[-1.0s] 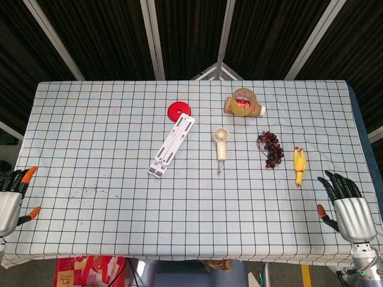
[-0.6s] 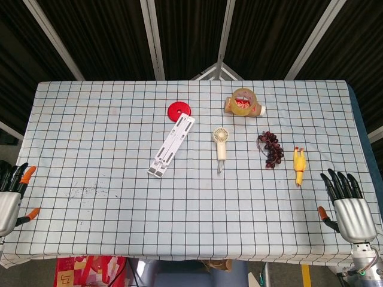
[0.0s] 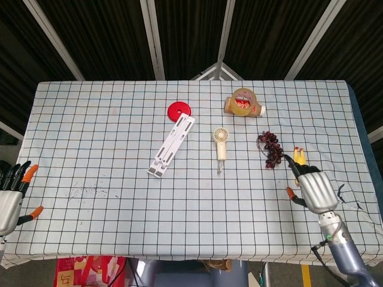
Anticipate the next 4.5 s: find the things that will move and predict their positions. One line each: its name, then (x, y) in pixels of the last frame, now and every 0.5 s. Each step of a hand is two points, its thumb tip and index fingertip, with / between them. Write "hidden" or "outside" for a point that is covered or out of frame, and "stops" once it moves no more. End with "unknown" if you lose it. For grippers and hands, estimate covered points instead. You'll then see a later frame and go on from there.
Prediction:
right robot hand: (288, 188)/(284, 155) (241, 173)/(232, 149) (230, 167)/(221, 144) (229, 165)/(223, 143) (230, 164)/(225, 143) (229, 165)/(224, 143) (229, 166)/(223, 143) (226, 160)/(220, 137) (246, 164)/(238, 139) (272, 178)/(262, 151)

